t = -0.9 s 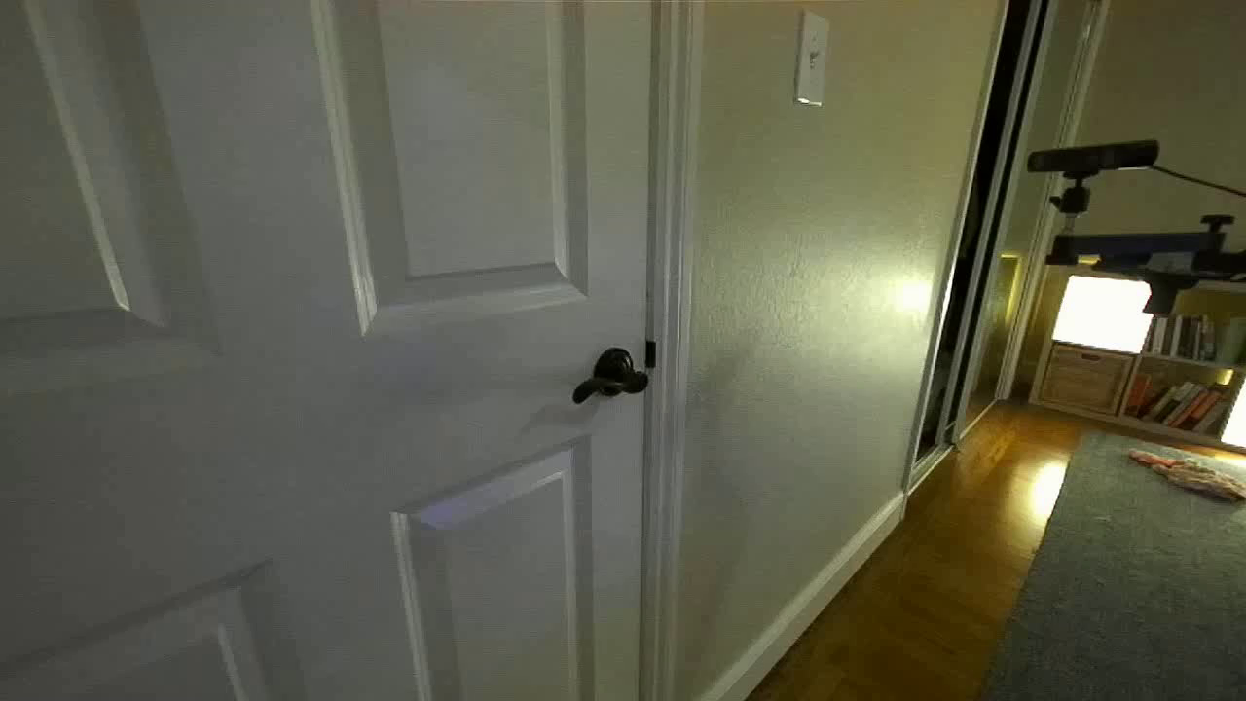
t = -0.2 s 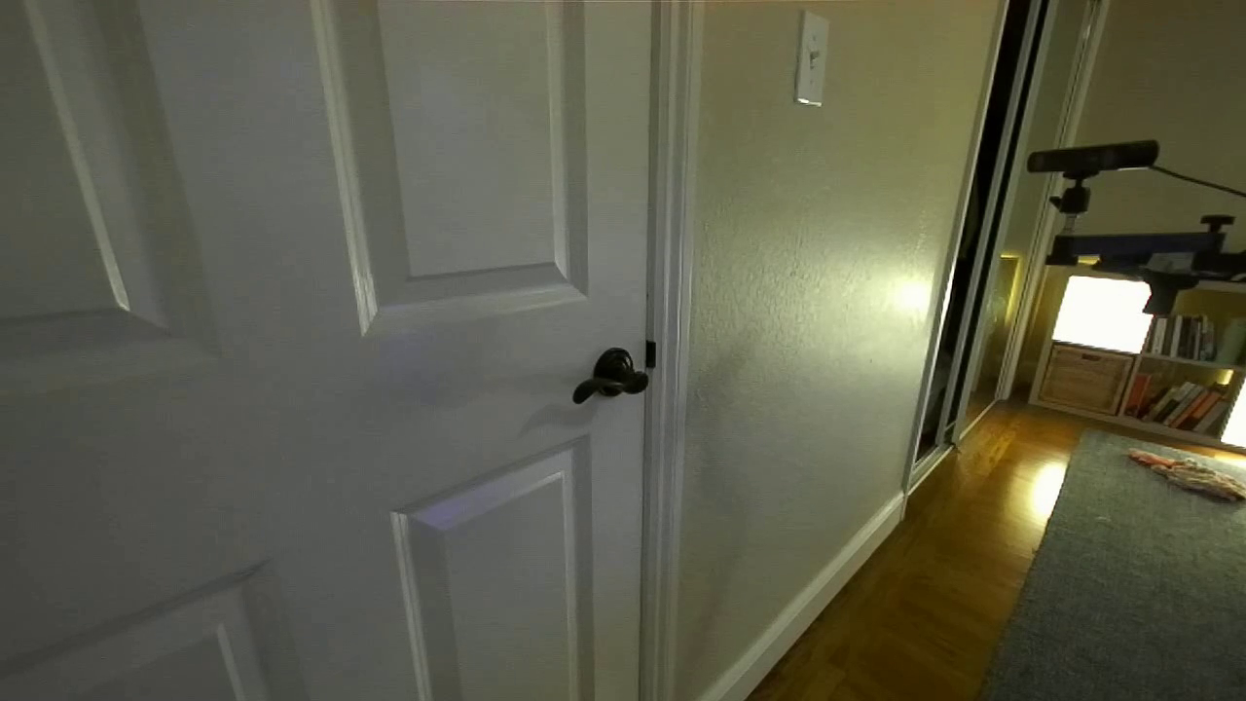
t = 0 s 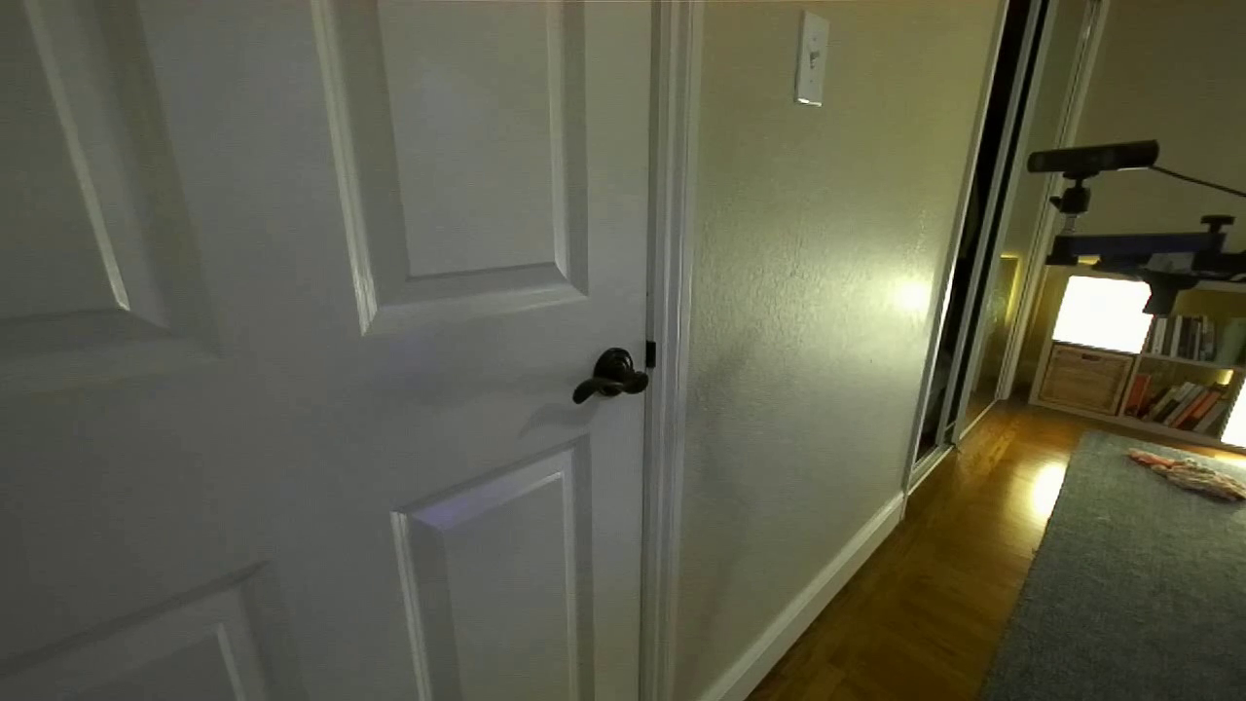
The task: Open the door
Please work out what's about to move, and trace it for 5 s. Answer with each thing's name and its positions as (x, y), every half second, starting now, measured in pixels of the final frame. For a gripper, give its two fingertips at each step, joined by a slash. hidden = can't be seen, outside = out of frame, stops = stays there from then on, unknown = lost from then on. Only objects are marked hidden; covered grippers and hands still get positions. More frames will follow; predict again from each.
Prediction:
gripper: outside (1204, 156)/(1213, 165) (1097, 230)/(1061, 243) (1094, 231)/(1058, 243) (1059, 287)/(988, 301) (905, 352)/(810, 350) (819, 357)/(733, 343) (815, 361)/(729, 346) (744, 382)/(665, 359) (699, 387)/(628, 357) (661, 391)/(596, 355)

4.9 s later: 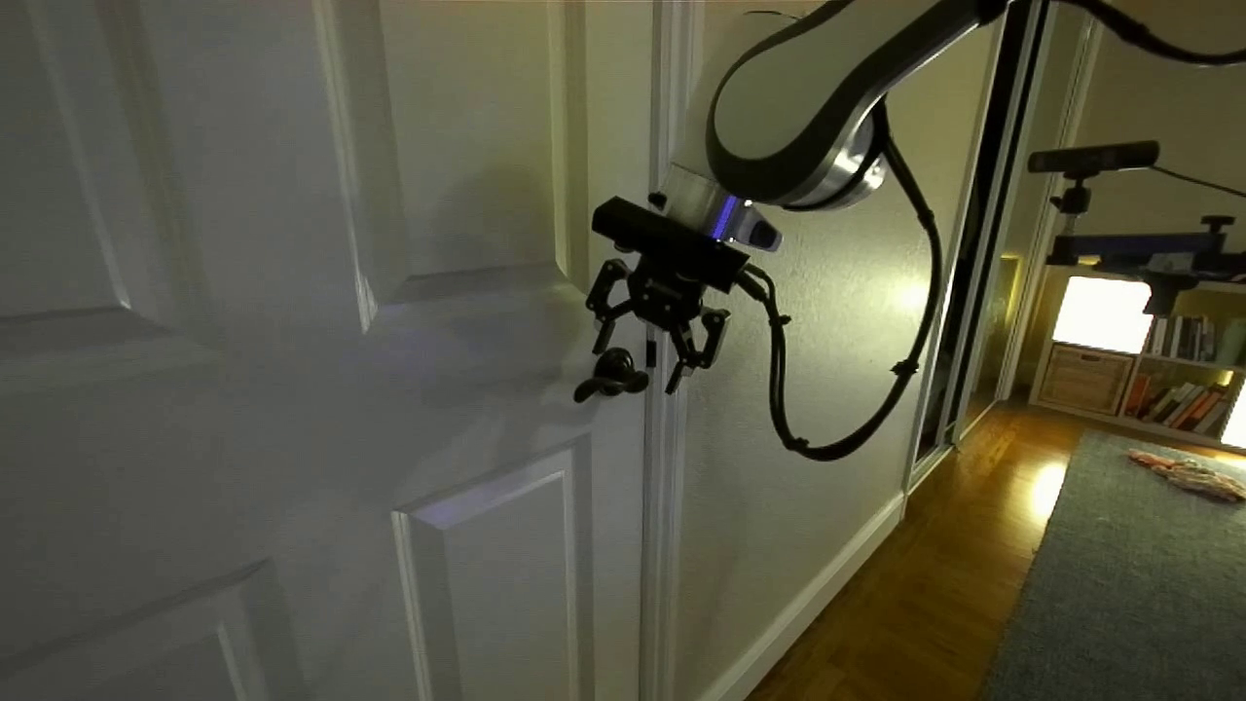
white panel door with dark lever handle: (323, 350) (323, 350) (323, 350) (323, 350) (324, 350) (335, 350) (350, 350) (376, 350) (413, 350) (445, 350) (456, 350)
gripper: (666, 389)/(600, 353) (631, 403)/(578, 371) (606, 399)/(583, 384) (607, 413)/(586, 400) (614, 447)/(601, 440) (624, 452)/(610, 445) (650, 468)/(636, 461) (687, 493)/(671, 487) (753, 540)/(710, 523) (929, 497)/(823, 484) (1164, 329)/(1076, 339)

